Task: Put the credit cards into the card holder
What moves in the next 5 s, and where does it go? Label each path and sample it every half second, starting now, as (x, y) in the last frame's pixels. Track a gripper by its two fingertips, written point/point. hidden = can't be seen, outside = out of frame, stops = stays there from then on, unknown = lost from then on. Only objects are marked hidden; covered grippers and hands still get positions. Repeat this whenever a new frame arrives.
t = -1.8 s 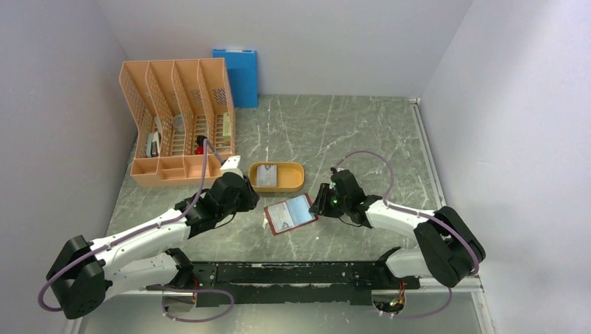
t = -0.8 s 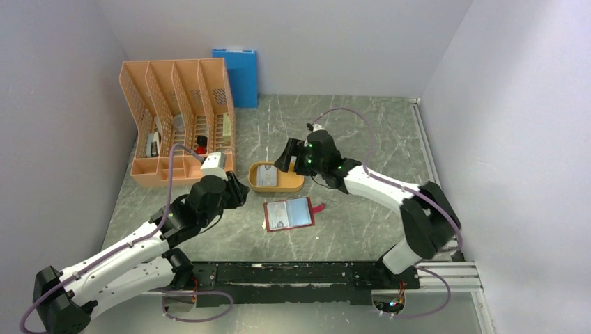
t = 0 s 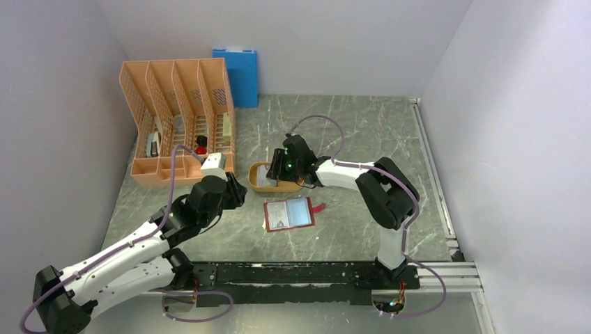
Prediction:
robot's left gripper: (237, 189)/(246, 188) (238, 189)/(246, 189) (238, 190)/(246, 190) (238, 192)/(246, 191) (238, 192)/(246, 192) (239, 193)/(246, 192) (247, 191)/(257, 189) (257, 173)/(268, 171) (252, 179)/(261, 177) stops
robot's right gripper: (268, 175)/(279, 177) (272, 176)/(276, 177) (273, 177)/(282, 178) (268, 176)/(280, 177) (273, 175)/(277, 175) (278, 175)/(278, 175) (274, 178)/(287, 179) (269, 176)/(284, 177) (272, 175)/(277, 175) (277, 174)/(279, 174) (282, 180)/(285, 181)

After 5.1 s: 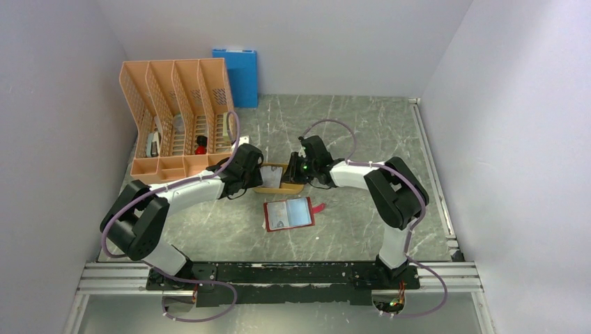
silver credit card: (271, 177) (269, 177) (269, 177) (269, 177) (270, 177) (275, 178) (280, 179) (284, 180) (276, 179) (266, 179) (260, 182)
robot's right gripper: (282, 180)/(285, 181) (280, 177)/(288, 179) (275, 176)/(284, 179) (280, 181)/(282, 182) (277, 181)/(281, 182) (271, 178)/(274, 179) (273, 172)/(281, 174) (280, 171)/(294, 174) (271, 170)/(287, 173) (259, 175)/(272, 178) (256, 178)/(269, 180)

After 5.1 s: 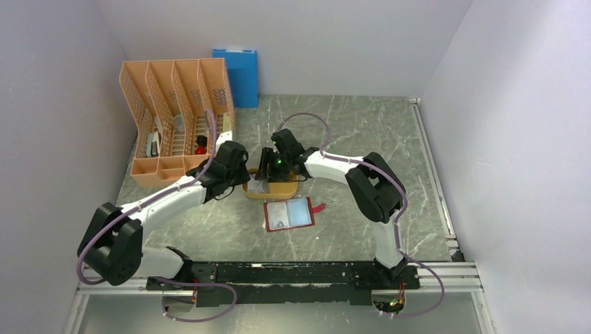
silver credit card: (259, 183) (256, 184) (256, 185) (254, 185) (252, 184) (254, 183) (267, 173) (287, 158) (294, 158) (296, 161) (279, 150)
robot's left gripper: (241, 175)/(247, 173) (237, 189)/(241, 187) (236, 192)/(241, 190) (234, 187)/(238, 186) (229, 186)/(234, 183) (227, 186)/(232, 183) (222, 164)/(229, 161) (242, 149)/(258, 140) (271, 149)/(282, 138) (286, 155)/(294, 150) (288, 154)/(288, 154)
robot's right gripper: (256, 179)/(268, 181) (249, 181)/(261, 182) (241, 185)/(254, 186) (242, 184)/(252, 185) (246, 181)/(249, 181) (254, 179)/(254, 179) (269, 165)/(269, 165) (298, 159)/(298, 159) (298, 163)/(298, 163) (294, 167)/(294, 167) (283, 180)/(294, 166)

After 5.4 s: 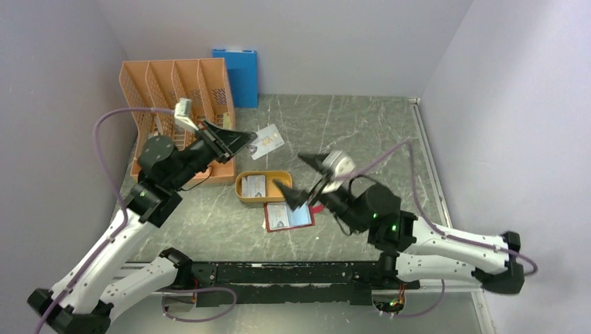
silver credit card: (266, 141) (252, 125) (251, 124) (251, 126) (261, 133) (287, 158) (309, 200) (314, 211) (317, 222) (317, 215) (316, 208)
robot's left gripper: (255, 134)/(255, 133) (238, 120)/(238, 120) (238, 119)/(238, 119) (239, 120)/(239, 120) (243, 129)/(246, 126) (238, 175)/(258, 173) (254, 213)/(274, 215) (259, 224)/(279, 228) (265, 218)/(281, 222) stops
robot's right gripper: (274, 178)/(298, 153) (271, 146)/(271, 146) (262, 136)/(258, 137) (255, 133)/(253, 134) (256, 137)/(256, 137) (297, 171)/(298, 171) (312, 203)/(313, 203) (317, 216)/(317, 216) (321, 226)/(321, 226) (321, 211)/(321, 211) (318, 209)/(319, 209)

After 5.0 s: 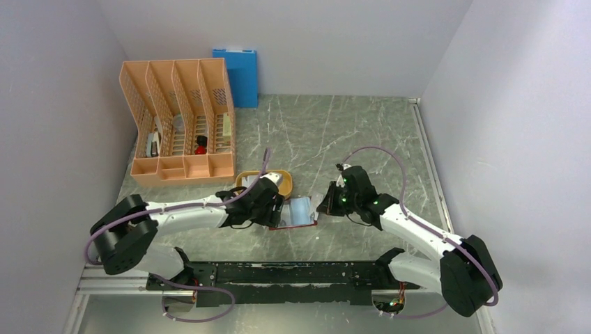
red card holder: (292, 213) (292, 213) (292, 213) (292, 213) (292, 213) (291, 214) (287, 220) (280, 224) (275, 227) stops
silver credit card: (316, 208) (309, 207) (304, 208) (302, 212) (301, 214) (306, 212) (312, 216) (304, 212) (291, 212) (282, 226) (280, 233)
robot's left gripper: (263, 215)/(279, 221) (271, 206)/(291, 212) (281, 209)/(300, 213) (280, 211)/(298, 214) (281, 209)/(296, 211) (286, 213)/(286, 213) (284, 222)/(284, 222) (262, 225)/(262, 225) (248, 216)/(259, 217) (238, 225)/(245, 224) (245, 224)/(248, 224)
robot's right gripper: (318, 209)/(318, 209) (312, 210)/(312, 210) (307, 213)/(307, 213) (303, 215)/(303, 215) (300, 217)/(301, 217) (307, 216)/(307, 216) (315, 221)/(315, 221) (313, 210)/(313, 211) (289, 218)/(290, 218) (283, 228)/(283, 228) (285, 236)/(285, 236)

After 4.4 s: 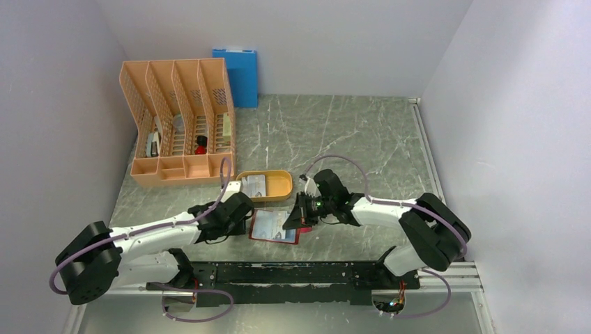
robot's left gripper: (236, 226)/(244, 226) (244, 224)/(247, 223) (247, 224)/(249, 224) stops

